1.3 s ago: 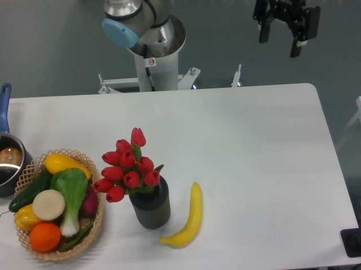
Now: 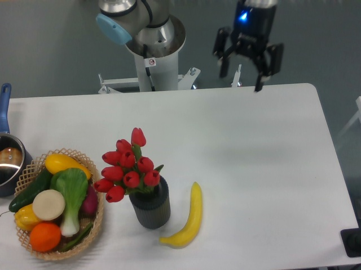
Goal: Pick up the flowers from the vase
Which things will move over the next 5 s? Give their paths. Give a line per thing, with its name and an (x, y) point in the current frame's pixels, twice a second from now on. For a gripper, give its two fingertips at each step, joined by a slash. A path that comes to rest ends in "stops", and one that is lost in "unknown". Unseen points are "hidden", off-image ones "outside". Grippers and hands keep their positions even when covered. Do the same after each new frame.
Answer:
gripper: (258, 89)/(225, 76) (225, 115)/(193, 102) (194, 130)/(166, 112) (189, 145)/(161, 125) (176, 164)/(151, 141) (163, 177)/(141, 151) (156, 180)/(134, 153) (156, 185)/(134, 158) (151, 186)/(130, 159) (152, 188)/(131, 160) (154, 190)/(133, 163)

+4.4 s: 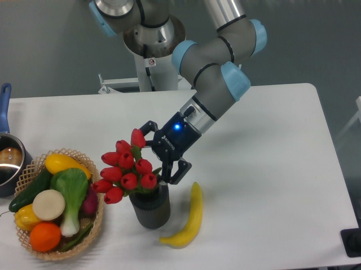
red tulip bouquet: (129, 172) (129, 172) (130, 172) (128, 172) (125, 174) (130, 169) (135, 158) (131, 133) (138, 111) (170, 103) (211, 100)
gripper: (151, 187)/(130, 159) (154, 190)/(133, 163) (151, 192)/(130, 164) (145, 193)/(125, 165) (138, 190)/(127, 173) (139, 188)/(129, 174) (148, 175)/(135, 159) (133, 150)/(119, 133) (137, 136)/(120, 116) (182, 126)/(161, 108) (231, 125)/(207, 108)

